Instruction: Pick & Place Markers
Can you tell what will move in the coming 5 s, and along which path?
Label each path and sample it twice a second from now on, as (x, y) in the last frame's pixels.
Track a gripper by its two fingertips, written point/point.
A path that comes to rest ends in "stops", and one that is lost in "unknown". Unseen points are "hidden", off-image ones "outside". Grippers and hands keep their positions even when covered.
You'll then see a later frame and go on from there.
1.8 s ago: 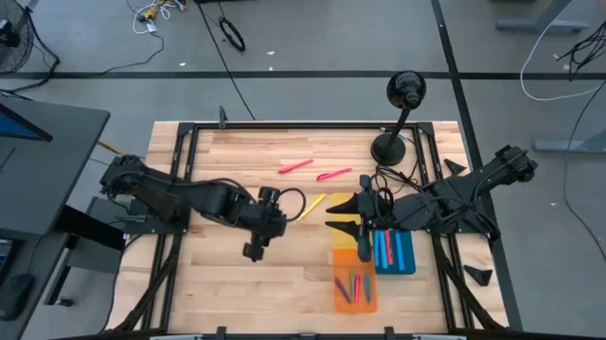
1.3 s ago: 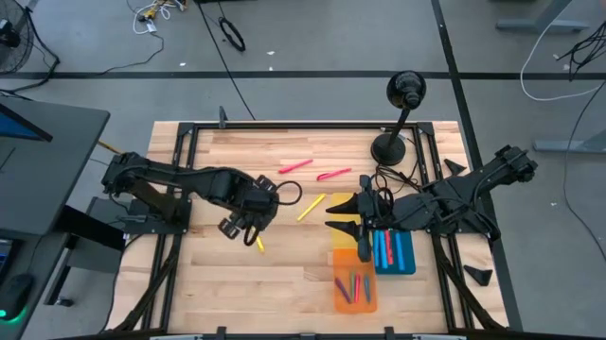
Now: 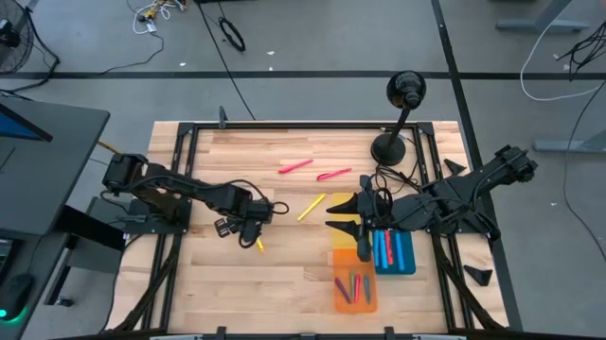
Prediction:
yellow marker: (255, 236) (255, 236) (254, 235) (255, 236) (261, 240) (271, 236) (276, 220) (280, 204) (285, 195) (291, 190) (296, 185)
robot's left gripper: (256, 219)/(244, 225) (256, 219)/(245, 224) (253, 223)/(243, 227) (245, 225)/(242, 227) (246, 231)/(245, 232) (261, 233)/(261, 234) (279, 223)/(279, 224) (278, 213)/(278, 215) (278, 192)/(279, 193) (277, 189)/(277, 190) (291, 194)/(291, 196)
robot's right gripper: (325, 222)/(326, 211) (325, 222)/(326, 212) (325, 222)/(327, 212) (325, 222)/(327, 212) (326, 222)/(327, 212) (326, 222)/(327, 212) (325, 222)/(326, 212) (325, 221)/(326, 211) (319, 203)/(322, 194) (308, 190)/(312, 177) (300, 193)/(304, 179)

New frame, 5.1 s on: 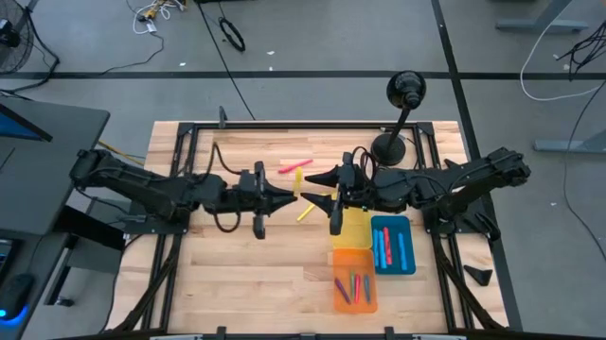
yellow marker: (297, 184) (304, 187) (310, 190) (319, 189) hidden hidden (369, 216) (365, 221) (360, 223) stops
robot's left gripper: (296, 196)/(296, 197) (312, 199)/(312, 201) (312, 198)/(312, 200) (308, 200)/(309, 207) (294, 206)/(294, 214) (290, 208)/(290, 216) stops
robot's right gripper: (300, 193)/(304, 179) (301, 195)/(305, 182) (304, 199)/(305, 196) (310, 196)/(311, 195) (328, 212)/(329, 212) (364, 220)/(365, 220) (368, 216)/(369, 216) (362, 223)/(363, 223) (359, 226)/(359, 226) (356, 229)/(357, 229) (353, 229)/(361, 229)

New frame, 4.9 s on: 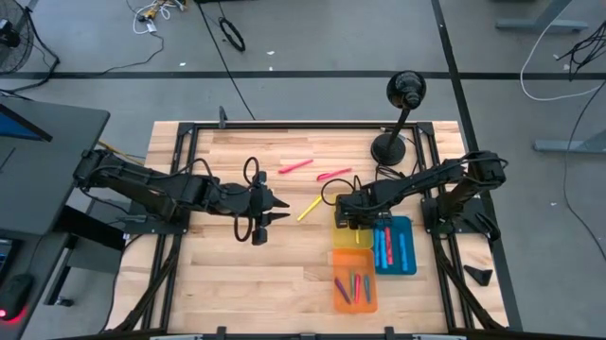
robot's left gripper: (289, 206)/(290, 214) (289, 206)/(290, 214) (290, 198)/(291, 205) (290, 198)/(291, 206) (290, 198)/(291, 205) (284, 187)/(288, 202) (277, 166)/(282, 178) (273, 155)/(278, 166) (282, 139)/(287, 150) (290, 140)/(295, 151) (295, 150)/(300, 161)
robot's right gripper: (354, 229)/(360, 229) (351, 225)/(358, 225) (342, 216)/(348, 215) (330, 209)/(332, 204) (322, 202)/(321, 196) stops

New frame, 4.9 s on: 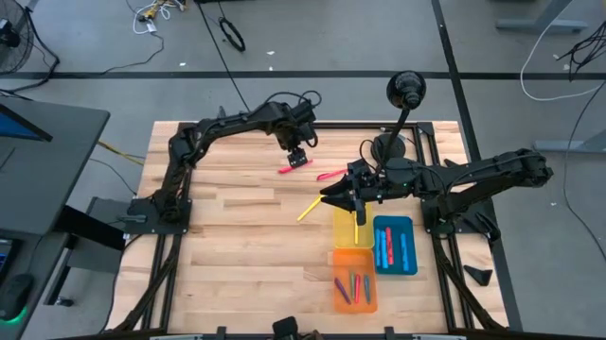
robot's left gripper: (295, 148)/(299, 159) (294, 158)/(299, 168) (291, 159)/(296, 169) (284, 160)/(288, 170) (276, 167)/(280, 178) (275, 171)/(279, 182) (281, 172)/(282, 183) (284, 176)/(285, 184) (284, 178)/(284, 181) (280, 175)/(281, 178) (278, 174)/(278, 177)
robot's right gripper: (320, 199)/(320, 193) (320, 198)/(320, 193) (320, 198)/(320, 192) (320, 197)/(319, 191) (320, 196)/(319, 190) (320, 192)/(319, 186) (320, 189)/(319, 183) (321, 185)/(320, 180) (321, 185)/(320, 179) (321, 186)/(320, 181) (330, 215)/(326, 210)

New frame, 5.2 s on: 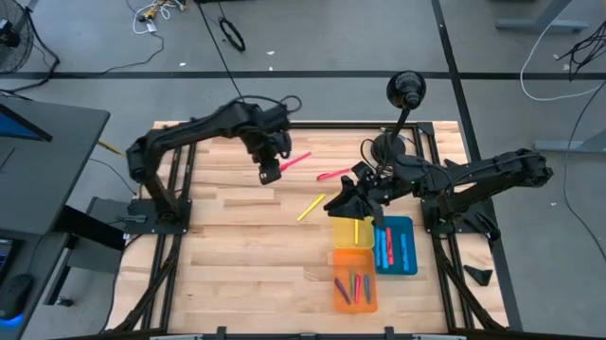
pink marker: (294, 161) (297, 180) (299, 198) (302, 205) (302, 208) (301, 208) (300, 209) hidden hidden hidden hidden
robot's left gripper: (276, 172)/(277, 175) (277, 182)/(276, 186) (286, 193)/(285, 197) (290, 196)/(289, 200) (292, 196)/(290, 200) (290, 197)/(288, 201) (289, 194)/(285, 204) (271, 179)/(267, 202) (265, 171)/(262, 192) (264, 164)/(262, 185) (260, 163)/(258, 183)
robot's right gripper: (327, 213)/(324, 209) (322, 198)/(320, 198) (327, 208)/(326, 221) (319, 203)/(319, 219) (303, 207)/(303, 222) (302, 213)/(302, 217) (302, 215)/(302, 216) (303, 222)/(303, 222) (341, 218)/(341, 218) (356, 219)/(357, 219) (352, 227)/(352, 227)

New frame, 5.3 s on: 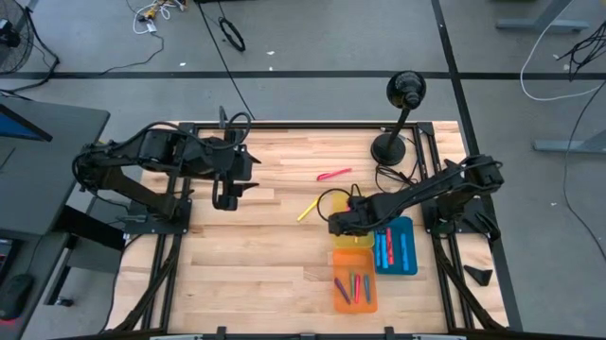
robot's left gripper: (260, 163)/(258, 183) (260, 172)/(257, 193) (249, 168)/(243, 187) (232, 157)/(233, 173) (226, 163)/(229, 178) (228, 158)/(231, 172) stops
robot's right gripper: (348, 230)/(349, 230) (345, 232)/(353, 232) (344, 202)/(353, 199) (341, 179)/(348, 174) (338, 172)/(342, 168) (336, 173)/(340, 169) (336, 172)/(339, 168) (334, 175)/(337, 170) (334, 191)/(335, 179) (352, 196)/(350, 185) (357, 182)/(352, 169)

